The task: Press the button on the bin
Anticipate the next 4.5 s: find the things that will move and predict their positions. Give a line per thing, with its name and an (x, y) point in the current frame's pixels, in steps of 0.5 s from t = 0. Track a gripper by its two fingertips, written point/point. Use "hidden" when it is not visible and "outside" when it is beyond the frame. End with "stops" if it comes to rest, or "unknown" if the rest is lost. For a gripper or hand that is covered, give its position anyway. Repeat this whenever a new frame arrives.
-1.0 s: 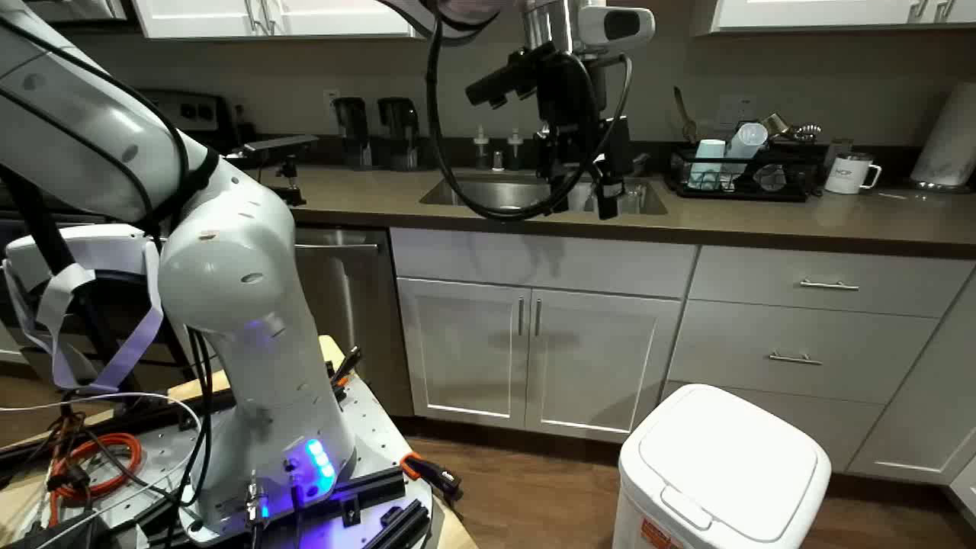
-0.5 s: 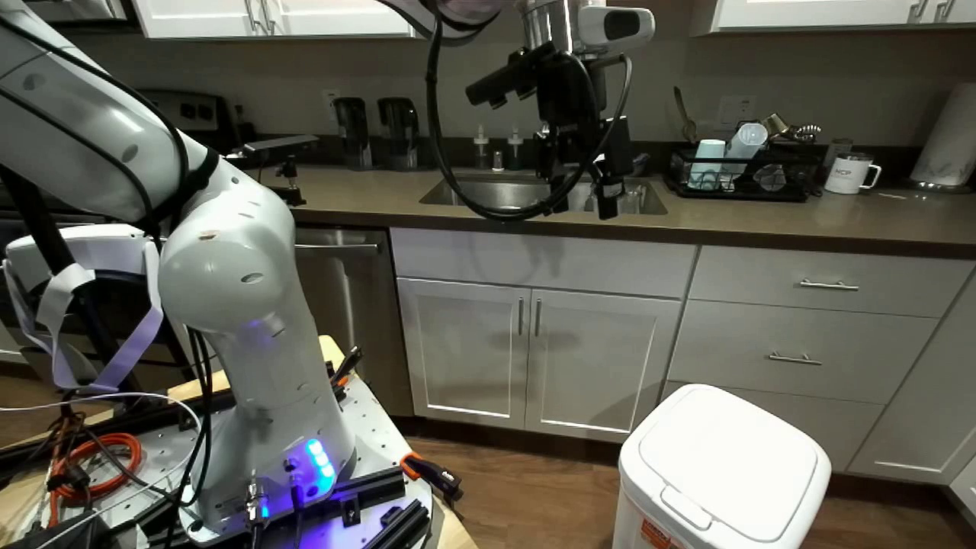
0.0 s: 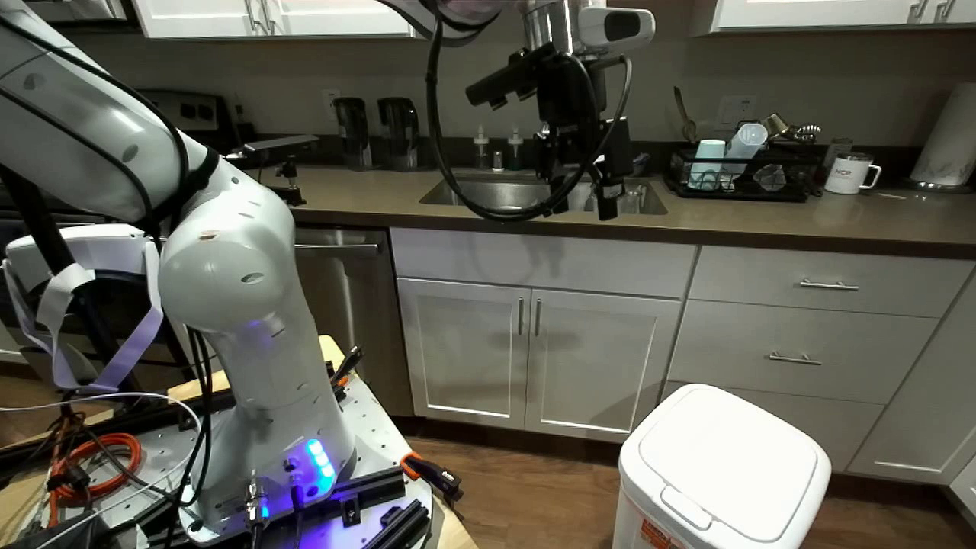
white bin lid: (727, 461) (727, 461) (727, 461) (727, 461) (727, 461) (727, 461) (727, 461) (727, 461) (750, 424) (775, 384)
black robot gripper: (560, 210)/(608, 218) (564, 286)/(607, 311) (570, 367)/(606, 404) (591, 410)/(630, 451) (630, 445)/(673, 485) (668, 467)/(714, 511) (679, 500)/(727, 547) (674, 513)/(722, 547) (675, 505)/(721, 547) (676, 496)/(721, 545)

